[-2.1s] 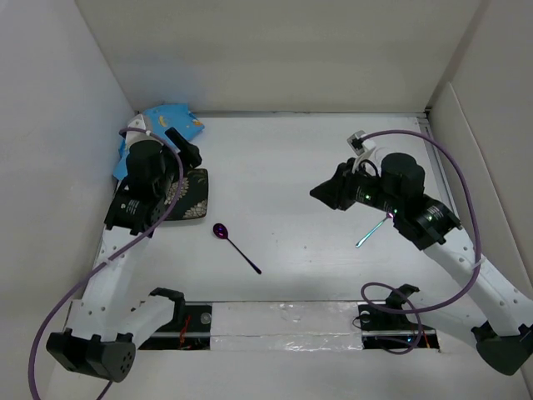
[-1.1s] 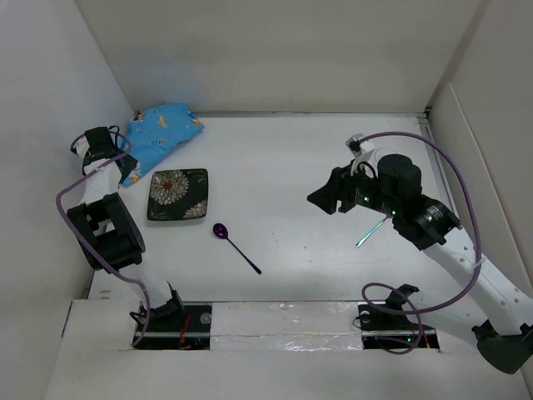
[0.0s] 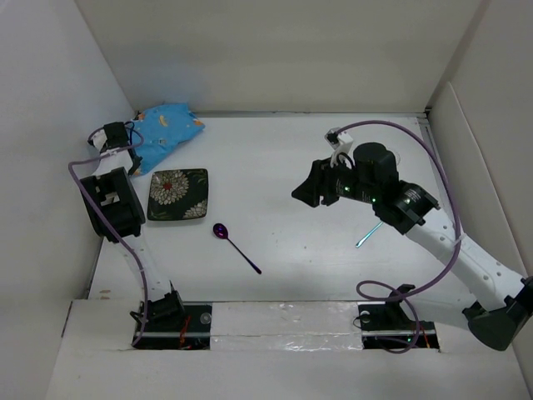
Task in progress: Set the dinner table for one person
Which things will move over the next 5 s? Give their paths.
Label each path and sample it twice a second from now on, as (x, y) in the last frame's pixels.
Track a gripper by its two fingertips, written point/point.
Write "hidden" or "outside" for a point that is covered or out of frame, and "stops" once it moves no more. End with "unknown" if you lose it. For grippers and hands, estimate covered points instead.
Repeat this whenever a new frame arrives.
blue patterned cloth placemat: (156, 140) (156, 140) (158, 140) (191, 126) (234, 132) (265, 160) (263, 161) (258, 165) stops
robot's left gripper: (131, 172)/(133, 171) (129, 186)/(138, 175) (129, 180)/(130, 179) (180, 120)/(181, 119) (247, 96)/(248, 94) (281, 110)/(283, 109) (234, 124)/(236, 123) (221, 137)/(223, 135) (219, 142)/(221, 140) stops
robot's right gripper: (292, 193)/(302, 188) (287, 196)/(297, 192) (283, 199)/(293, 195) (275, 195)/(285, 191) (297, 170)/(310, 167) (293, 189)/(295, 189) (268, 203)/(281, 203) (266, 206)/(266, 206) (284, 192)/(284, 192) (247, 210)/(260, 208) (257, 210)/(258, 210)

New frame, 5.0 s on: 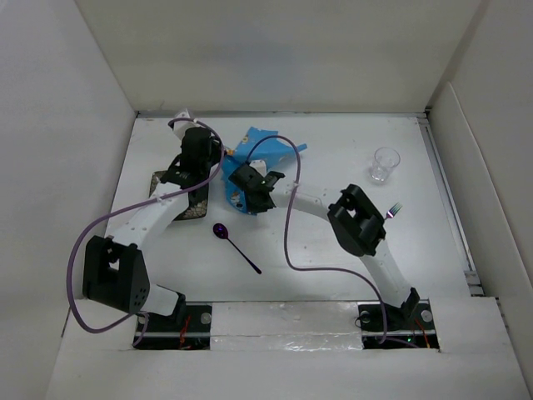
blue patterned cloth placemat: (256, 167) (258, 169) (260, 170) (258, 170) (258, 170) (258, 170) (256, 169) (255, 167) (260, 158) (268, 132) (278, 116)
robot's left gripper: (217, 145)/(219, 144) (221, 151)/(223, 150) (209, 169)/(231, 160) (190, 190)/(207, 173) (209, 189)/(217, 166) (214, 179)/(216, 174) (211, 166)/(211, 164) (198, 138)/(199, 136) (178, 85)/(179, 83) (191, 87)/(193, 85) (193, 96)/(194, 94)
robot's right gripper: (258, 210)/(258, 210) (293, 199)/(293, 199) (330, 203)/(330, 203) (288, 210)/(303, 210) (285, 212)/(301, 209) (285, 212)/(301, 209) (283, 210)/(298, 204) (293, 199)/(293, 199) (352, 122)/(352, 122) (360, 93)/(360, 93) (374, 96)/(374, 96)

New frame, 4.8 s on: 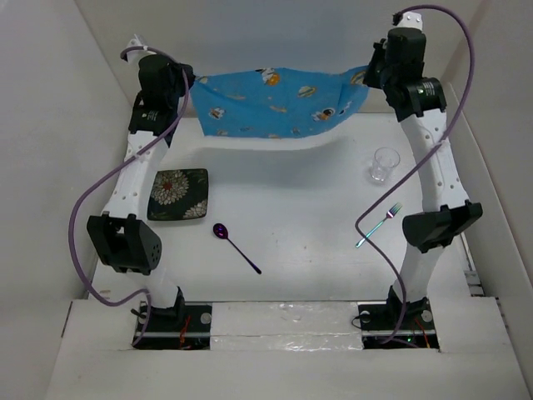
blue patterned cloth placemat: (277, 102) (278, 141) (282, 167) (286, 173) (287, 186) stops
dark floral square plate: (178, 195) (178, 195) (178, 195) (178, 195) (178, 195) (178, 195) (178, 195) (178, 195) (180, 192) (180, 178) (179, 150)
robot's left gripper: (189, 68)/(190, 67) (203, 165)/(205, 164) (205, 194)/(207, 193) (210, 207)/(211, 206) (205, 216)/(211, 212) (171, 192)/(196, 174) (171, 211)/(174, 205) (169, 230)/(176, 213) (174, 219)/(175, 206) (166, 207)/(167, 204) (158, 163)/(160, 160)
robot's right gripper: (372, 70)/(372, 70) (359, 169)/(359, 169) (362, 204)/(362, 204) (366, 207)/(366, 207) (367, 208)/(371, 209) (360, 200)/(360, 200) (337, 202)/(337, 202) (330, 210)/(335, 210) (328, 210)/(333, 210) (331, 197)/(335, 197) (334, 186)/(339, 187)

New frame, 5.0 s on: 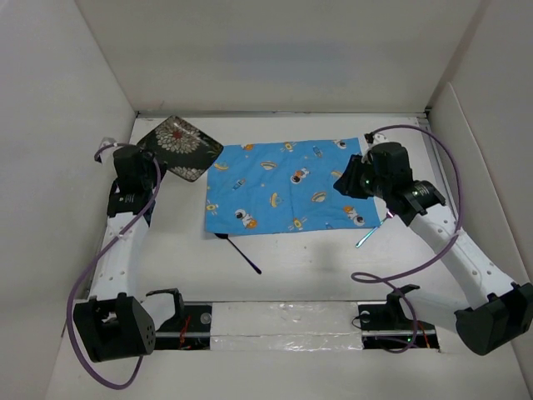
dark floral square plate: (179, 148) (263, 141) (285, 162) (285, 169) (284, 178) (284, 181) stops
robot's left gripper: (161, 162)/(163, 159) (233, 142)/(235, 140) (258, 158)/(260, 157) (261, 164)/(263, 162) (261, 175)/(262, 174) (261, 178)/(262, 176) (259, 180)/(264, 176) (242, 168)/(256, 161) (223, 145)/(226, 144) (201, 164)/(211, 161) (200, 168)/(210, 165)
robot's right gripper: (335, 185)/(339, 185) (353, 173)/(357, 174) (361, 174)/(366, 175) (362, 176)/(366, 178) (362, 179)/(366, 181) (361, 185)/(366, 187) (365, 190)/(367, 191) (350, 204)/(350, 204) (284, 242)/(284, 242) (238, 249)/(244, 246) (235, 246)/(235, 246)

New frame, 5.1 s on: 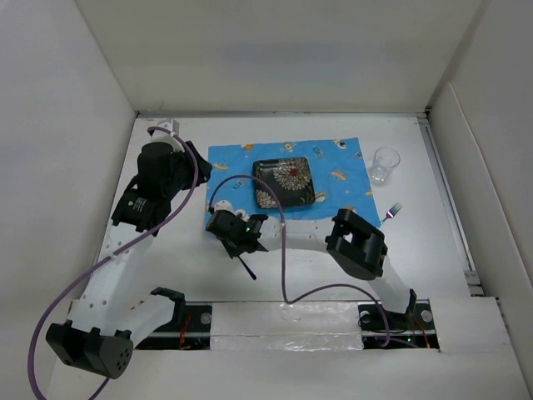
purple spoon: (234, 251) (250, 236) (321, 173) (334, 178) (331, 182) stops
clear drinking glass: (384, 165) (384, 165) (384, 165) (384, 165) (384, 165) (384, 165) (384, 164) (373, 151) (351, 134) (352, 141) (352, 143)
robot's left gripper: (200, 167)/(210, 165) (190, 138)/(203, 134) (221, 145)/(232, 143) (226, 157)/(236, 155) (226, 162)/(236, 160) (225, 163)/(234, 162) (223, 165)/(233, 163) (224, 166)/(233, 165) (227, 167)/(236, 166) (250, 163)/(260, 164) (348, 211)/(356, 218)
robot's right gripper: (234, 248)/(234, 248) (238, 230)/(238, 230) (324, 170)/(324, 170) (334, 177)/(334, 177) (327, 180)/(333, 180) (370, 137)/(375, 139) (375, 150)/(378, 151) (372, 139)/(372, 139) (346, 130)/(346, 130) (338, 129)/(352, 131) (452, 82)/(452, 82)

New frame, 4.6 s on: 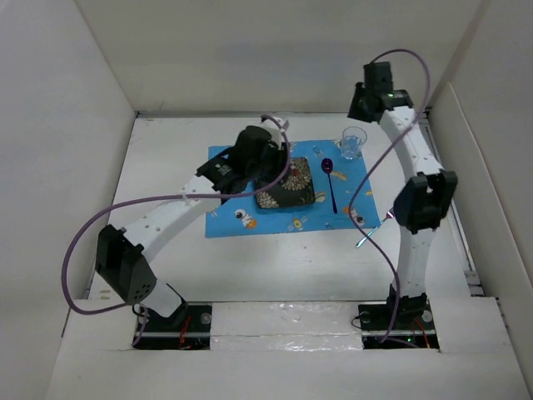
robot's left gripper: (280, 168)/(291, 172) (367, 229)/(373, 235) (377, 221)/(385, 229) (380, 219)/(392, 230) (386, 220)/(397, 230) (387, 218)/(397, 227) (384, 211)/(395, 220) (382, 208)/(393, 216) (383, 214)/(392, 220) (386, 222)/(396, 230) (381, 224)/(387, 230)
robot's right gripper: (355, 115)/(359, 116) (456, 86)/(456, 86) (433, 87)/(435, 89) (410, 92)/(412, 93) (404, 96)/(406, 97) (401, 97)/(402, 98) (396, 98)/(398, 99) (396, 97)/(397, 98) (398, 95)/(400, 96) (401, 95)/(403, 96) (402, 96)/(404, 97)

